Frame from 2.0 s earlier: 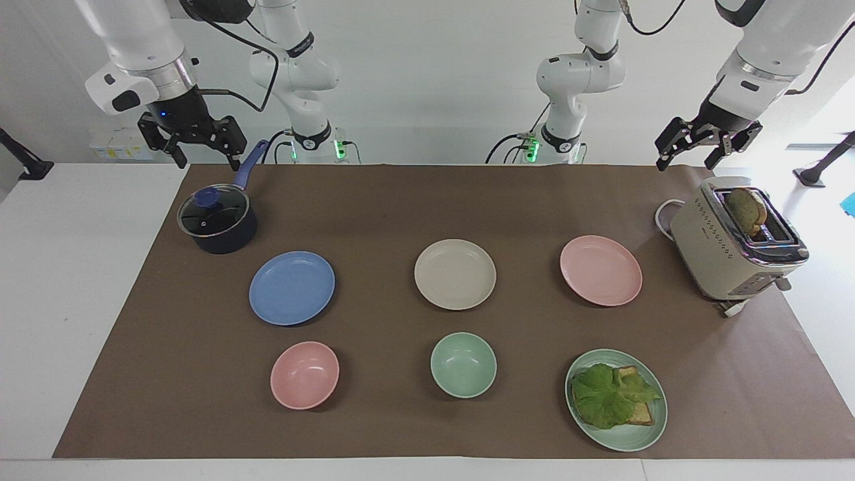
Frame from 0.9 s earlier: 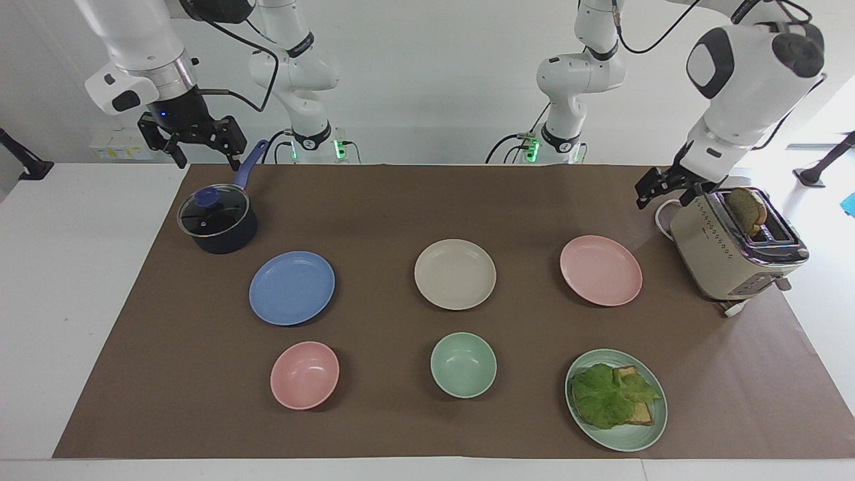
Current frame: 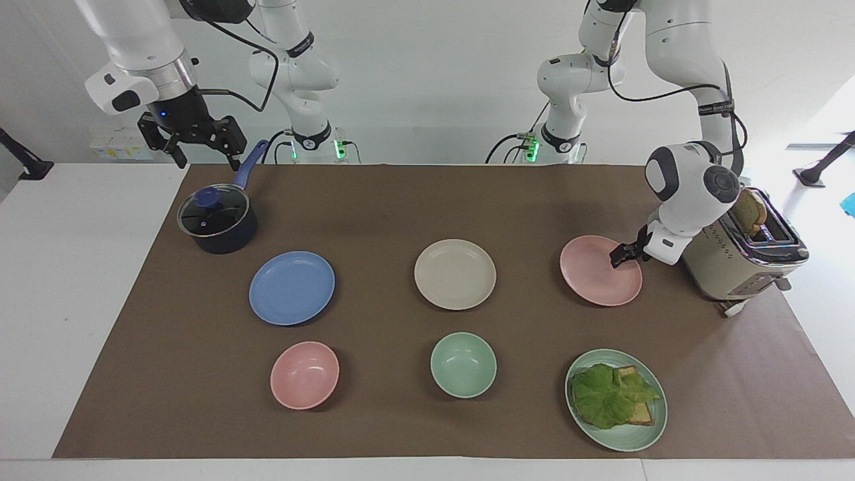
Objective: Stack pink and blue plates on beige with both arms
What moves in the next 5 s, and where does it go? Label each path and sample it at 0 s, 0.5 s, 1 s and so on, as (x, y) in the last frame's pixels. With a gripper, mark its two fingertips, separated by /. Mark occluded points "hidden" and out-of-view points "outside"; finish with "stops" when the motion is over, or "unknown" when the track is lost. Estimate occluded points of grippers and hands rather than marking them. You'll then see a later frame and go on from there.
pink plate: (601, 270) (599, 271) (599, 255) (533, 253) (466, 264) (457, 272) stops
robot's left gripper: (616, 266)/(645, 259) (626, 261)/(631, 260) (636, 239)/(637, 238) (564, 235)/(565, 235) (499, 249)/(500, 249) (483, 259)/(493, 256) (535, 260)/(565, 250) (652, 227)/(694, 223) (670, 188)/(719, 188) stops
robot's right gripper: (185, 164)/(234, 167) (185, 164)/(234, 167) (185, 164)/(234, 167) (185, 164)/(234, 167) (185, 164)/(234, 167) (185, 164)/(234, 167) (185, 164)/(234, 167) (185, 164)/(234, 167) (186, 175)/(236, 177) (204, 215)/(249, 216) (218, 260)/(256, 258)

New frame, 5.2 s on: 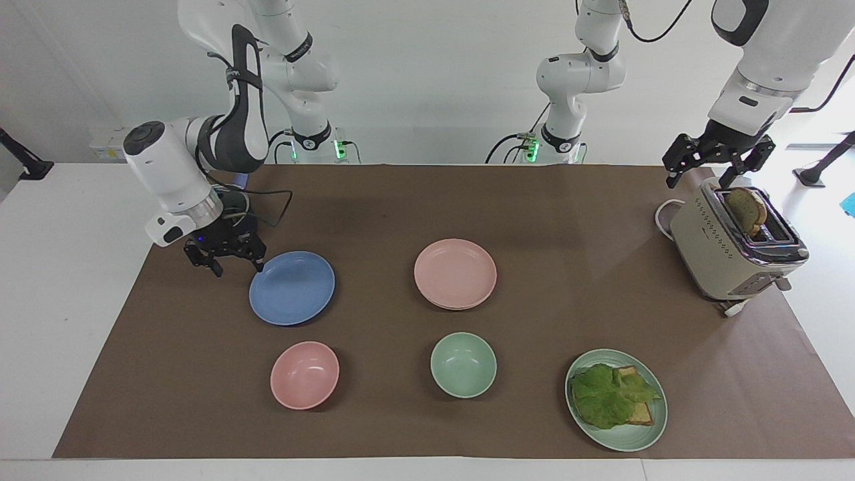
blue plate: (291, 287) (291, 287) (291, 287) (293, 287) (296, 288) (313, 278) (358, 262) (415, 253) (440, 256) (450, 260) (454, 262)
robot's right gripper: (221, 274)/(259, 270) (216, 287)/(252, 282) (232, 294)/(261, 288) (246, 293)/(265, 289) (257, 293)/(259, 292) (268, 286)/(270, 285) (322, 268)/(324, 267) (374, 259)/(376, 259) (401, 263)/(403, 263) (412, 266)/(413, 265) (415, 268)/(417, 268)

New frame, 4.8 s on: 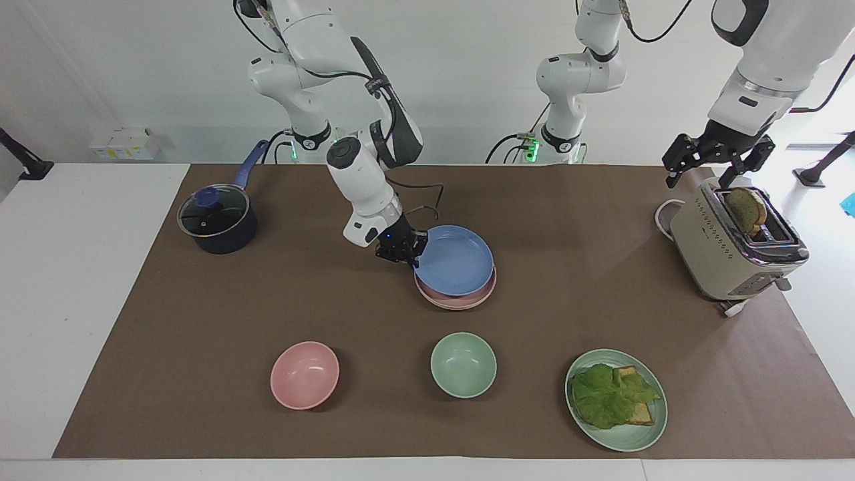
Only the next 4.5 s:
robot's right gripper: (414, 267)/(416, 266) (415, 271)/(417, 271) (402, 275)/(428, 268) (341, 264)/(377, 256) (239, 216)/(280, 214) (189, 171)/(237, 173) (184, 173)/(233, 176) (185, 161)/(234, 164) (188, 159)/(238, 161) (195, 158)/(244, 161)

